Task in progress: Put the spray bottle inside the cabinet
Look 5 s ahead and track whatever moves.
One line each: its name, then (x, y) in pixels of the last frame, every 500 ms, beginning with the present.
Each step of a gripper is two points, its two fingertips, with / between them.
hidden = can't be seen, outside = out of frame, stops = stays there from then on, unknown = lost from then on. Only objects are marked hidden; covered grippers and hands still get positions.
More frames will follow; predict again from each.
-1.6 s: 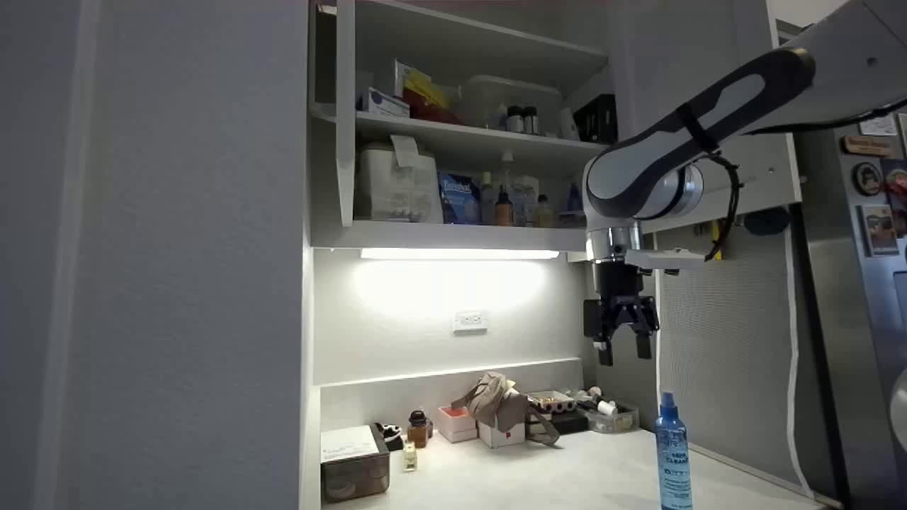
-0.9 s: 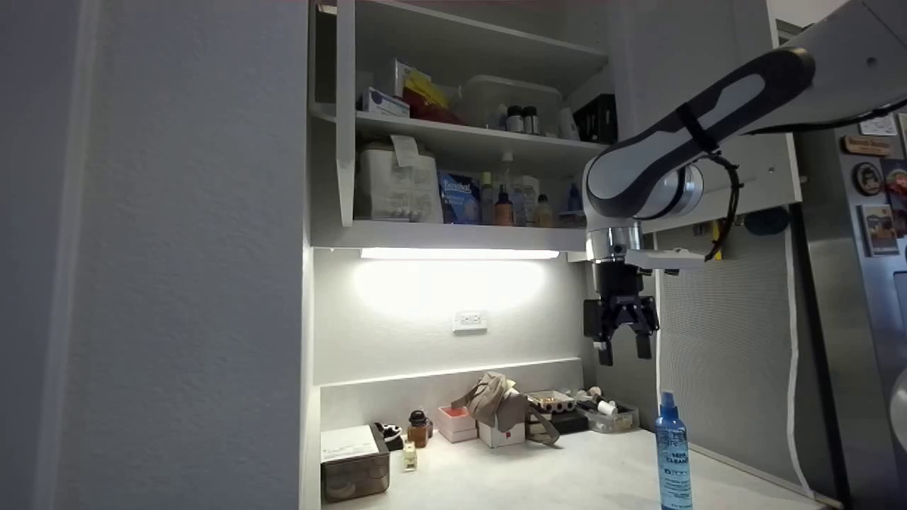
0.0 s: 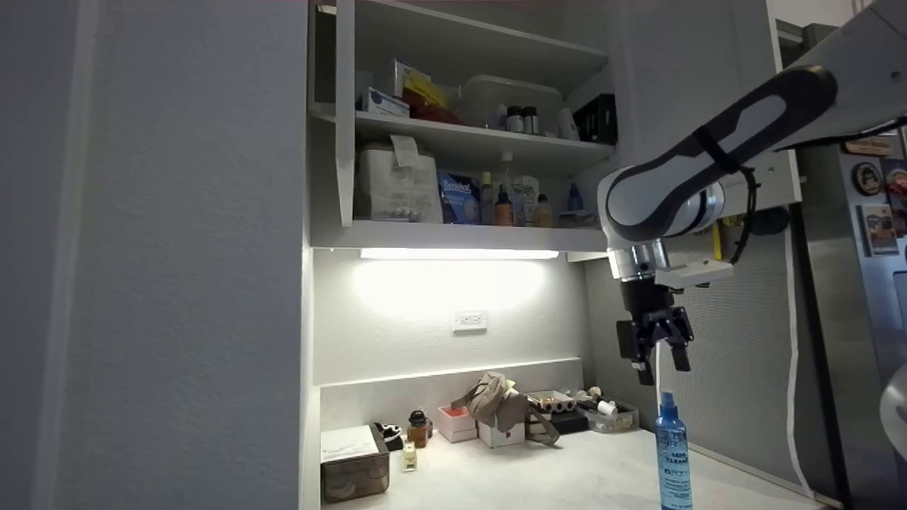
gripper: (678, 370)/(646, 383) (731, 385)/(702, 402) (727, 366)/(698, 382) (723, 371)/(693, 386) (716, 371)/(687, 386) (696, 387)/(667, 403) (682, 420)/(652, 440) (691, 433)/(659, 455) (699, 429)/(668, 453) (690, 424)/(659, 447) (670, 423)/(639, 444)

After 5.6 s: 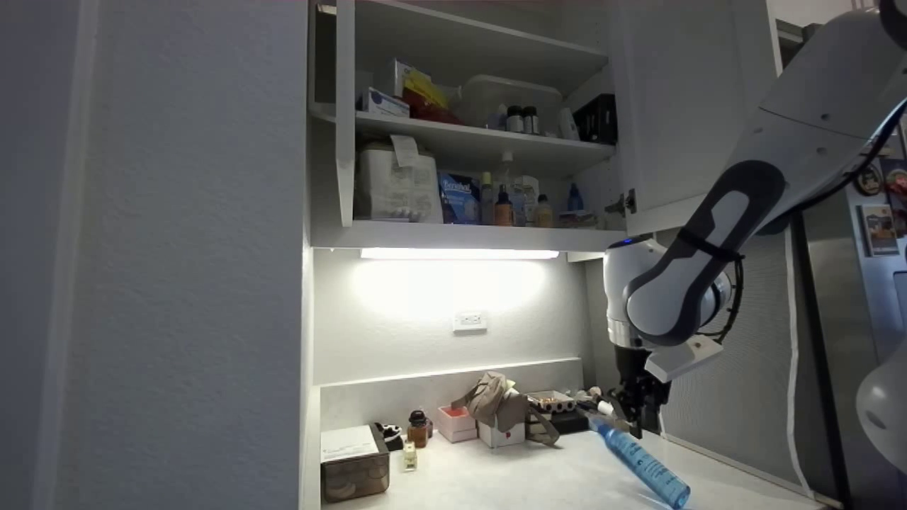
gripper: (651, 425)/(636, 434) (645, 430)/(644, 430) (677, 463)/(659, 473) (692, 439)/(657, 456) (679, 427)/(646, 443) (664, 451)/(633, 465) (648, 450)/(620, 463) (653, 452)/(629, 463) (657, 460)/(632, 470) (652, 457)/(625, 465) (650, 458)/(624, 465)

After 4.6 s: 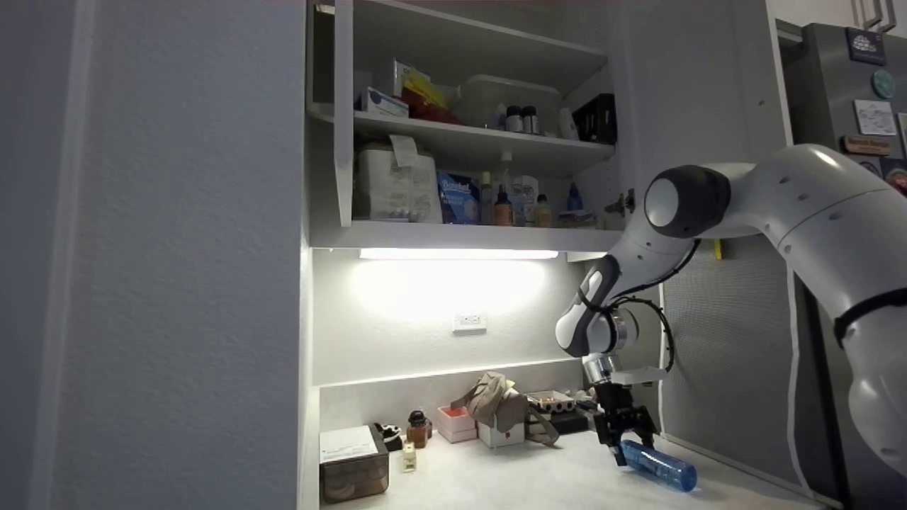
blue spray bottle: (653, 465) (653, 465) (653, 465) (649, 464) (634, 455) (619, 442) (626, 427) (670, 421) (685, 377) (699, 334) (700, 298)
gripper: (652, 457)/(625, 464) (650, 459)/(623, 466) (649, 459)/(622, 466) (645, 463)/(629, 467) (635, 462)/(619, 467) (614, 440)/(597, 446) (616, 421)/(597, 427) (658, 415)/(637, 424) (679, 379)/(657, 388) (686, 319)/(662, 324) (694, 282)/(669, 286)

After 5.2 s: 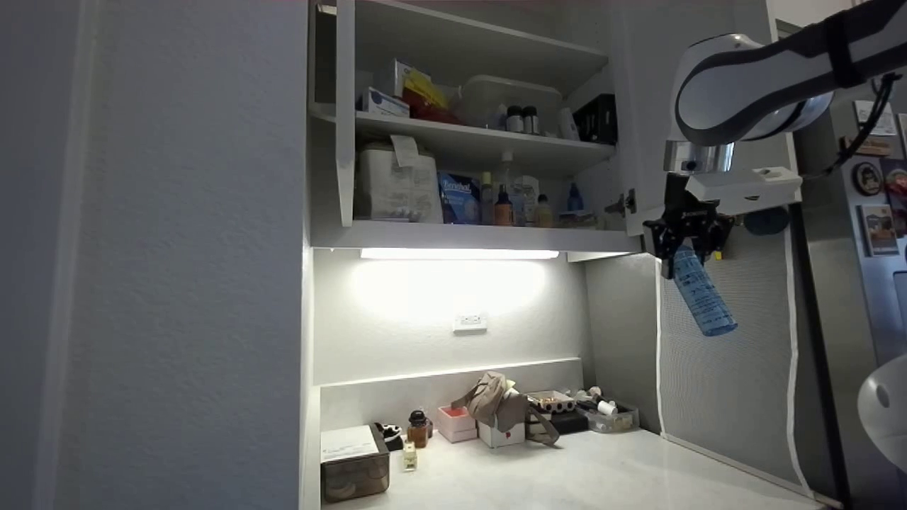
blue spray bottle: (699, 286) (676, 272) (653, 269) (640, 260) (633, 247) (627, 234) (612, 213) (591, 197) (581, 191) (575, 193) (566, 196)
gripper: (692, 274)/(667, 277) (676, 259)/(651, 262) (650, 258)/(628, 262) (643, 256)/(621, 259) (642, 256)/(620, 259) (633, 228)/(613, 230) (616, 202)/(597, 204) (598, 189)/(579, 190) (587, 177)/(569, 178) (582, 181)/(564, 182) (572, 185)/(554, 185)

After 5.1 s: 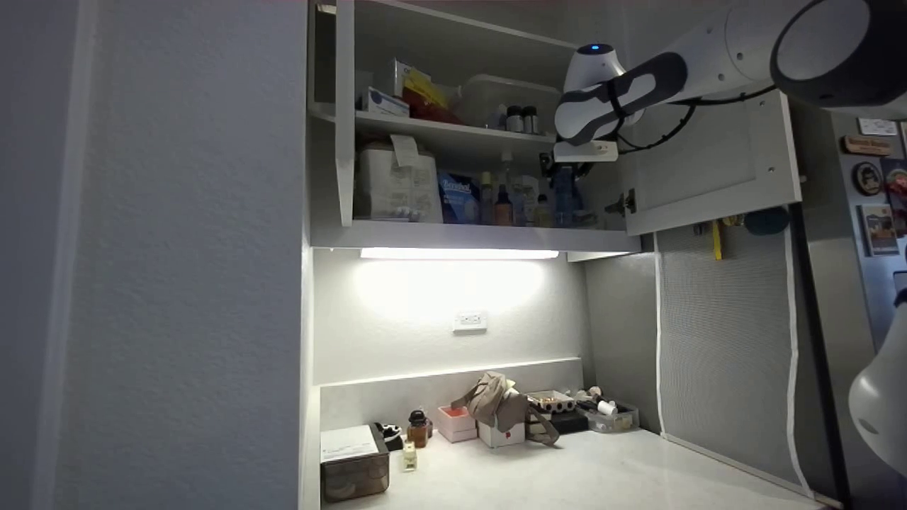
gripper: (570, 185)/(553, 186) (569, 191)/(552, 192) (569, 193)/(552, 194) (571, 193)/(552, 195) (579, 189)/(547, 192) (580, 183)/(548, 184) (581, 182)/(549, 183) (590, 181)/(559, 180) (601, 172)/(571, 169) (610, 154)/(580, 150) (609, 158)/(579, 154)

